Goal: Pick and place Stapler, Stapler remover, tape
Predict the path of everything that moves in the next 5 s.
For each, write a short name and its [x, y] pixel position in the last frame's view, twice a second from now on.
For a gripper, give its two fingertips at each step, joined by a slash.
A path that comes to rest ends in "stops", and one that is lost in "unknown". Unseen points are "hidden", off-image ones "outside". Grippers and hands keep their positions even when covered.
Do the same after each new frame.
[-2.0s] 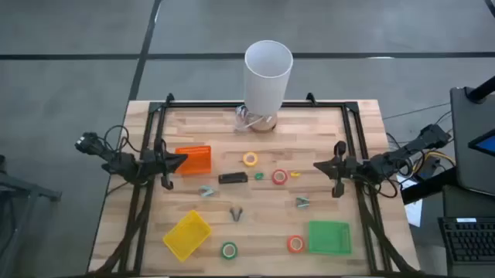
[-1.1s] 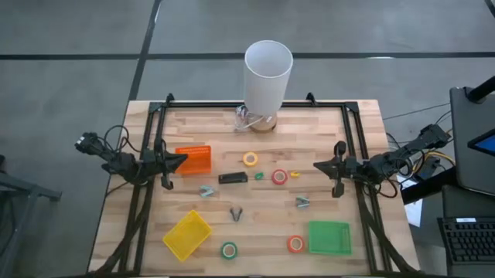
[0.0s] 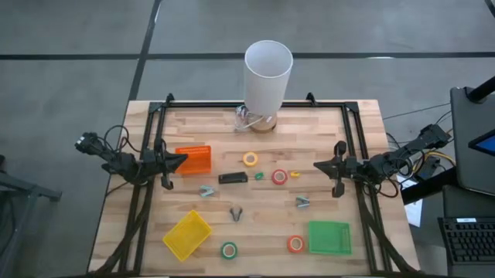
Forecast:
red tape roll: [279, 177] [279, 177] [279, 177] [279, 177] [279, 177] hidden hidden hidden hidden [287, 200] [308, 216]
robot's right gripper: [313, 164]/[313, 164] [313, 164]/[313, 164] [310, 162]/[310, 162] [297, 167]/[298, 164] [274, 185]/[276, 177] [273, 186]/[275, 180] [274, 184]/[276, 178] [276, 184]/[277, 181] [275, 184]/[275, 183] [280, 200]/[280, 199] [303, 224]/[304, 222]

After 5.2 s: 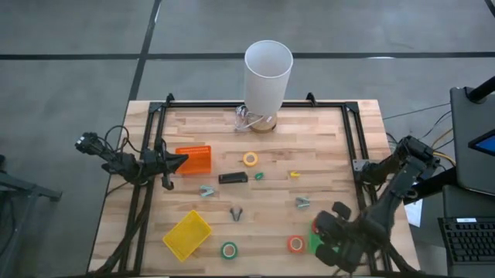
red tape roll: [320, 225] [328, 232] [333, 236] hidden hidden hidden hidden hidden hidden hidden hidden
robot's right gripper: [316, 232]/[317, 230] [327, 240]/[328, 238] [332, 243]/[333, 242] [333, 242]/[334, 241] [331, 243]/[332, 241] [330, 241]/[331, 239] [329, 241]/[334, 235] [316, 238]/[321, 231] [289, 241]/[292, 232] [294, 251]/[296, 243] [295, 252]/[297, 245]

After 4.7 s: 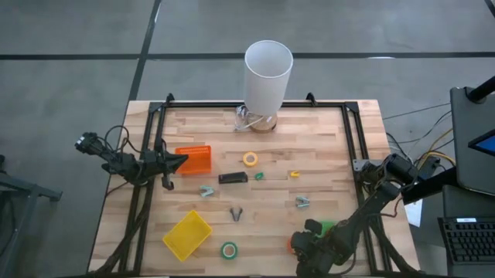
orange tape roll: [295, 244] [295, 244] [295, 244] [294, 243] [289, 242] hidden [313, 235] [329, 232] [333, 228] [333, 226] [336, 228]
robot's right gripper: [294, 253]/[296, 246] [294, 254]/[295, 247] [292, 255]/[293, 248] [291, 248]/[292, 243] [286, 248]/[286, 247] [292, 244]/[293, 242] [308, 242]/[308, 240] [324, 239]/[325, 238] [328, 234]/[329, 232] [327, 233]/[329, 231] [332, 234]/[334, 232]

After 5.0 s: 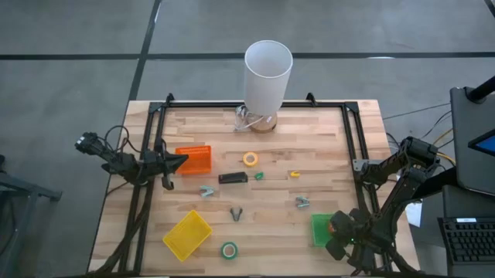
robot's left gripper: [188, 157]/[189, 158] [188, 157]/[189, 158] [188, 157]/[189, 158] [188, 157]/[189, 158] [188, 157]/[189, 158] [177, 143]/[177, 144] [199, 155]/[199, 155] [235, 152]/[241, 160] [253, 151]/[259, 159] [253, 153]/[258, 160] [248, 154]/[253, 161]
robot's right gripper: [332, 234]/[334, 232] [335, 231]/[336, 230] [333, 234]/[336, 230] [325, 230]/[328, 224] [313, 222]/[314, 216] [306, 208]/[307, 204] [300, 195]/[300, 193] [298, 193]/[298, 193] [304, 191]/[304, 191] stops

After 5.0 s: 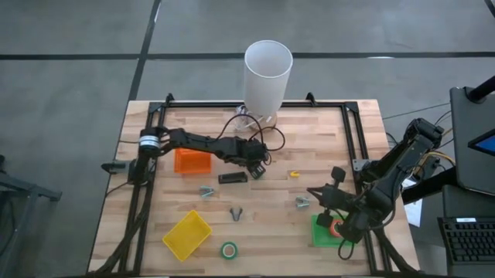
robot's left gripper: [248, 154]/[253, 161] [250, 157]/[254, 161] [251, 158]/[255, 163] [250, 159]/[255, 165] [251, 161]/[253, 164] [260, 159]/[262, 162] [284, 177]/[284, 180] [290, 193]/[289, 196] stops
robot's right gripper: [307, 189]/[307, 189] [307, 189]/[307, 189] [307, 189]/[307, 189] [307, 189]/[307, 189] [306, 190]/[306, 190] [306, 188]/[306, 188] [304, 188]/[305, 188] [299, 188]/[304, 180] [298, 187]/[302, 179] [293, 184]/[296, 178] [290, 192]/[292, 186]

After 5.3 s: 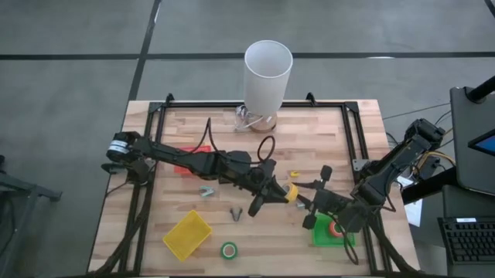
yellow tape roll: [291, 193] [292, 198] [308, 209] [325, 214] hidden hidden hidden hidden hidden hidden hidden
robot's left gripper: [289, 195]/[288, 198] [288, 195]/[287, 199] [286, 192]/[284, 203] [282, 196]/[280, 206] [282, 196]/[280, 206] [282, 196]/[280, 206] [282, 196]/[280, 206] [264, 212]/[263, 222] [237, 232]/[235, 243] [228, 238]/[227, 249] [230, 239]/[228, 249]
robot's right gripper: [289, 190]/[291, 185] [290, 190]/[290, 188] [306, 205]/[306, 203] [329, 217]/[330, 215] [328, 227]/[329, 225] [332, 231]/[333, 229] [333, 230]/[334, 223] [314, 223]/[315, 217] [309, 218]/[309, 214] stops

